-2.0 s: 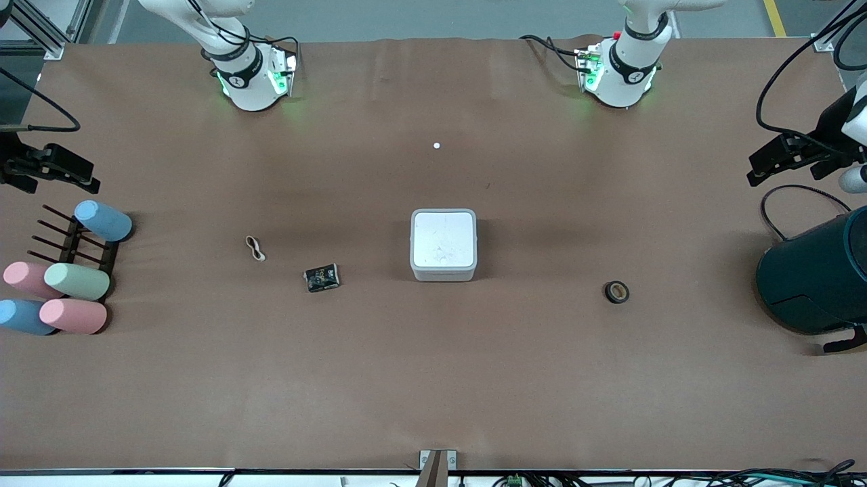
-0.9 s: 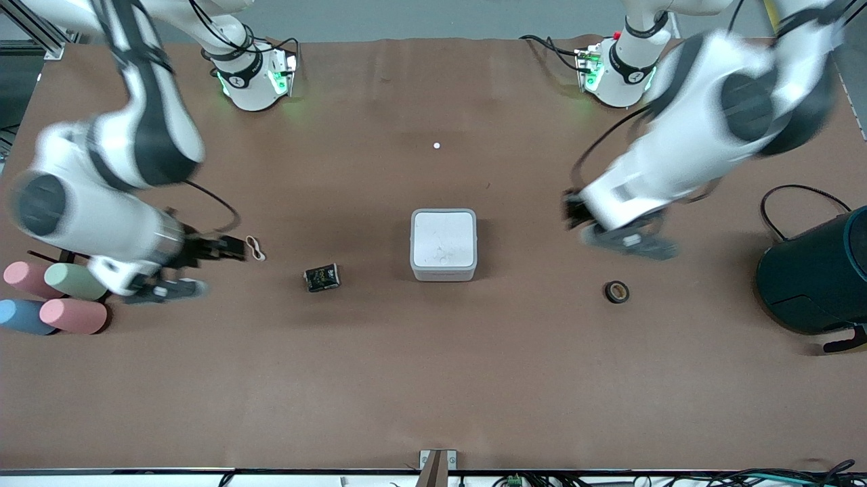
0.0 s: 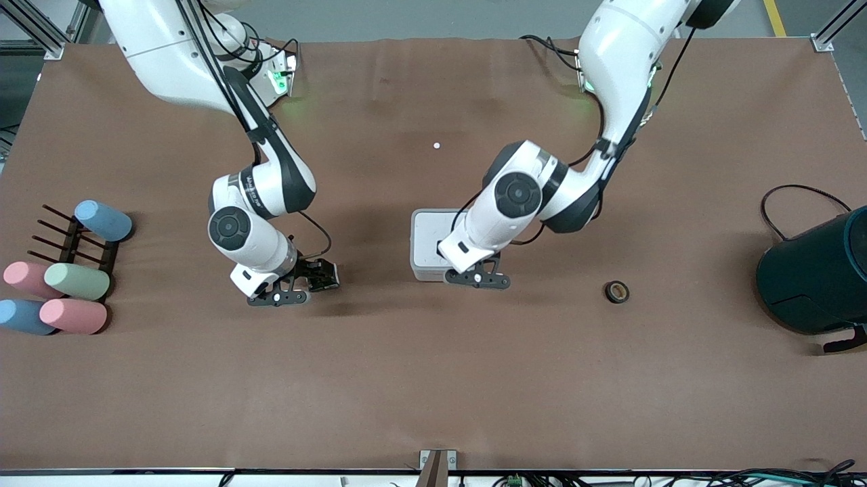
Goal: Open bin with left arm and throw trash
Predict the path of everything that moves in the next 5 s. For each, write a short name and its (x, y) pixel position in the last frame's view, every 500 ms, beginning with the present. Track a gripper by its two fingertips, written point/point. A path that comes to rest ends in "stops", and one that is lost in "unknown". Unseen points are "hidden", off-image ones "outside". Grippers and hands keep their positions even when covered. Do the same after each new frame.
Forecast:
small black packet: (322, 277) (322, 277) (322, 277) (322, 277) (310, 281) (315, 284) (381, 258) (432, 240) stops
robot's left gripper: (455, 263)/(456, 263) (455, 264)/(455, 264) (455, 264)/(455, 264) (455, 264)/(455, 264) (492, 276)/(493, 276) (551, 290)/(552, 290) (606, 307)/(634, 313) (596, 288)/(631, 295) (606, 287)/(626, 291) (589, 290)/(608, 294) (520, 273)/(538, 273)
robot's right gripper: (290, 279)/(326, 277) (298, 278)/(332, 276) (310, 276)/(337, 274) (317, 275)/(333, 277) (301, 276)/(317, 280) (305, 278)/(322, 283) (378, 257)/(396, 259) (420, 236)/(438, 237) (418, 235)/(443, 236) (411, 235)/(449, 237) (328, 248)/(367, 259)

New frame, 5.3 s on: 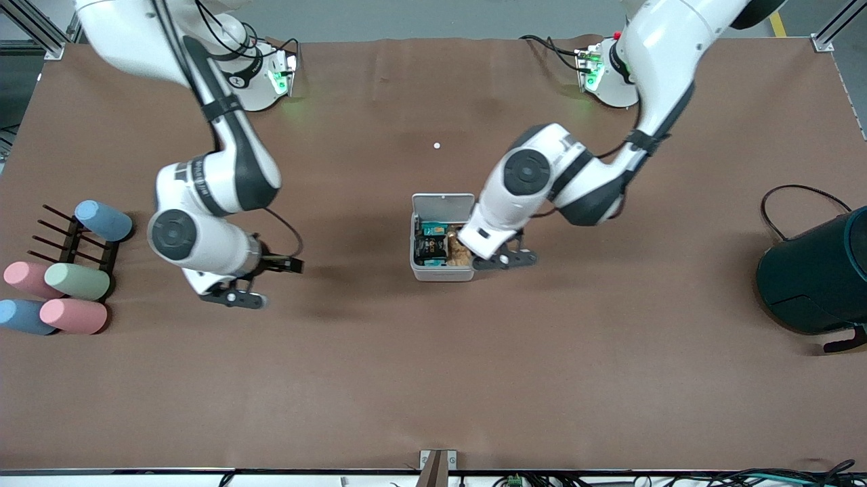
small white twisted strip: hidden (255, 248) (255, 248) (256, 248) (273, 252) (369, 254) (436, 250) (450, 248) stops
robot's left gripper: (472, 246)/(489, 244) (459, 242)/(477, 240) (455, 246)/(493, 243) (489, 267)/(529, 259) (598, 273)/(644, 266) (686, 223)/(740, 222) (745, 172)/(803, 172) (761, 177)/(821, 177) (769, 186)/(830, 186) stops
robot's right gripper: (261, 262)/(298, 268) (236, 257)/(270, 250) (240, 253)/(269, 244) (254, 249)/(261, 247) (269, 250)/(271, 250) (372, 252)/(374, 253) (440, 259)/(442, 260) (442, 247)/(445, 248) (436, 242)/(452, 251) (428, 240)/(457, 255) (422, 243)/(452, 260)

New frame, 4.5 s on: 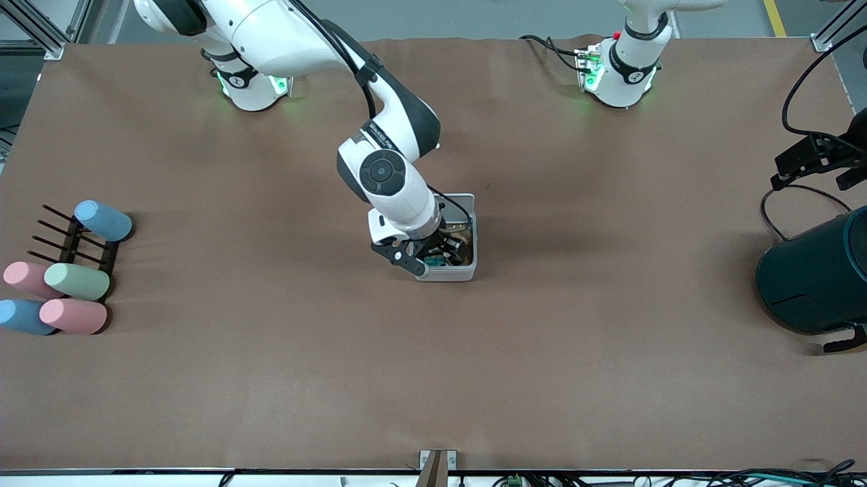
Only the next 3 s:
robot's right gripper: (429, 239)/(458, 255) (422, 243)/(452, 260) (359, 247)/(389, 269) (197, 203)/(235, 221) (64, 167)/(113, 169) (51, 167)/(105, 166) (60, 166)/(113, 165)

